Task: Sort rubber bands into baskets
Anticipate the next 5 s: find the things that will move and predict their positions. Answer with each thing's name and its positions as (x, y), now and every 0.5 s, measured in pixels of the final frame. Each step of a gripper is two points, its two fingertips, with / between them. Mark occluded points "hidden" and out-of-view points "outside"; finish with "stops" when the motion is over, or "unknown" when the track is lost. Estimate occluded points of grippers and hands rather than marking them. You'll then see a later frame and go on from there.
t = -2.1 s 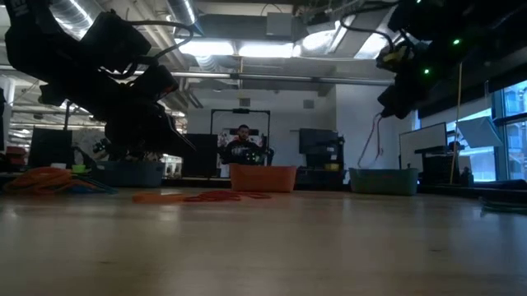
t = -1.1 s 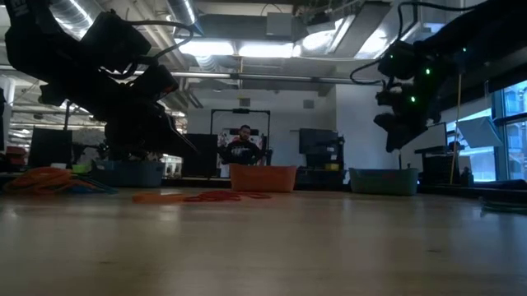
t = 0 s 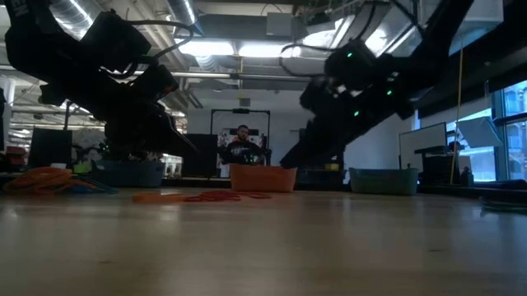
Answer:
red rubber band: (237, 195) (237, 195) (237, 195) (258, 193) (305, 179) (363, 150) hidden hidden hidden hidden hidden
robot's right gripper: (282, 164)/(284, 166) (262, 196)/(265, 196) (267, 202)/(267, 202) (288, 191)/(288, 191) (328, 158)/(328, 158) (374, 116)/(374, 115) (380, 133)/(381, 133) (371, 148)/(378, 148) (313, 127)/(312, 134) (267, 168)/(267, 171) (234, 198)/(238, 196)

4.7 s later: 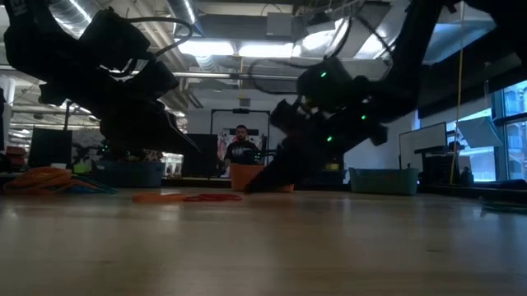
red rubber band: (212, 197) (205, 197) (203, 197) (205, 197) (242, 193) (278, 184) (313, 173) (348, 163) (366, 164) hidden hidden
robot's right gripper: (247, 189)/(250, 190) (220, 202)/(225, 200) (226, 208)/(228, 207) (233, 201)/(233, 201) (271, 183)/(271, 183) (309, 152)/(309, 152) (334, 135)/(334, 135) (363, 143)/(363, 143) (386, 159)/(387, 158) (362, 157)/(373, 155) (316, 129)/(316, 135)

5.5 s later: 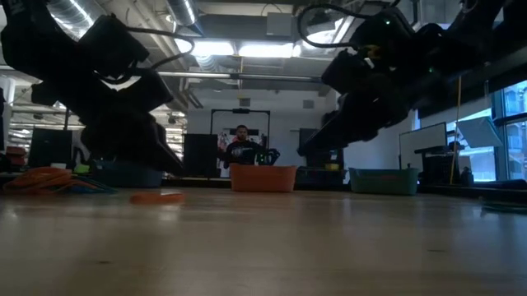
orange rubber band: (159, 197) (158, 197) (156, 197) (159, 196) (168, 193) (194, 180) (210, 137) (214, 98) (234, 93) hidden hidden
robot's left gripper: (183, 171)/(180, 172) (156, 186)/(149, 188) (144, 187)/(139, 190) (149, 200)/(145, 203) (164, 192)/(164, 192) (191, 171)/(191, 171) (207, 116)/(207, 116) (214, 86)/(214, 86) (233, 96)/(233, 96) (258, 130)/(259, 130) (249, 133)/(254, 136)
robot's right gripper: (306, 148)/(300, 153) (304, 151)/(298, 156) (304, 151)/(299, 157) (303, 153)/(299, 158) (303, 153)/(298, 158) (303, 153)/(298, 158) (303, 153)/(299, 158) (296, 154)/(300, 150) stops

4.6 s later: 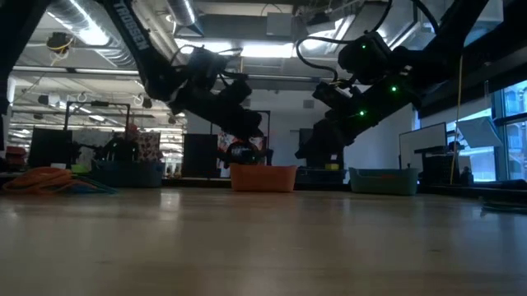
orange rubber band: (49, 173) (49, 173) (49, 173) (49, 173) (54, 173) (75, 172) (127, 166) (202, 157) (235, 163) (254, 183) (270, 199)
orange rubber band: (43, 176) (43, 176) (43, 176) (43, 176) (47, 176) (67, 175) (120, 171) (197, 163) (226, 166) (236, 183) (244, 196)
robot's left gripper: (260, 133)/(261, 133) (244, 128)/(248, 130) (172, 136)/(171, 135) (75, 153)/(74, 157) (54, 170)/(54, 176) (70, 168)/(69, 168) (132, 165)/(132, 166) (209, 133)/(209, 133) (239, 154)/(239, 154) (238, 157)/(237, 158) (203, 174)/(199, 177)
robot's right gripper: (298, 154)/(306, 149) (297, 155)/(305, 150) (298, 160)/(303, 158) (307, 173)/(310, 172) (307, 172)/(310, 172) (308, 174)/(311, 173) (321, 180)/(316, 178) (320, 180)/(317, 177) (312, 171)/(310, 168) (285, 167)/(287, 166) (277, 201)/(280, 194)

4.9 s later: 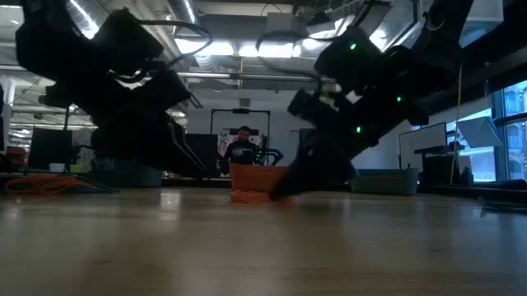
orange rubber band: (268, 199) (276, 197) (321, 170) (338, 143) (289, 132) hidden hidden hidden hidden hidden hidden
orange rubber band: (245, 197) (243, 196) (243, 196) (243, 196) (243, 196) (243, 196) (242, 196) (241, 196) (245, 190) (259, 178) (265, 169)
robot's left gripper: (204, 173)/(200, 176) (207, 168)/(202, 173) (208, 167)/(203, 172) (210, 165)/(205, 170) (211, 164)/(206, 168) (210, 164)/(205, 169) (210, 165)/(205, 170) (211, 164)/(206, 169) (211, 164)/(206, 168) (213, 149)/(209, 151) (208, 150)/(204, 152)
robot's right gripper: (272, 196)/(276, 188) (284, 201)/(284, 201) (320, 156)/(320, 156) (339, 133)/(339, 133) (292, 124)/(292, 124) (280, 140)/(286, 140) (268, 144)/(271, 147) (249, 192)/(250, 190) (248, 201)/(249, 200) (259, 172)/(259, 172) (265, 151)/(265, 150)

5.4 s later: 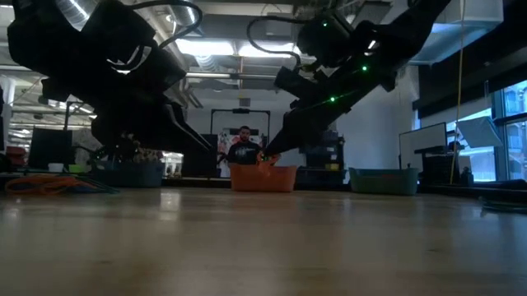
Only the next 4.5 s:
robot's left gripper: (208, 150)/(204, 152) (208, 149)/(204, 152) (208, 149)/(204, 152) (206, 151)/(201, 154) (152, 151)/(147, 151) (85, 140)/(80, 143) (71, 169)/(65, 174) (69, 175)/(66, 177) (70, 169)/(67, 170) (64, 177)/(62, 177)
robot's right gripper: (268, 152)/(268, 152) (267, 136)/(267, 136) (280, 142)/(281, 142) (279, 132)/(285, 130) (285, 134)/(286, 132) (294, 147)/(295, 146) stops

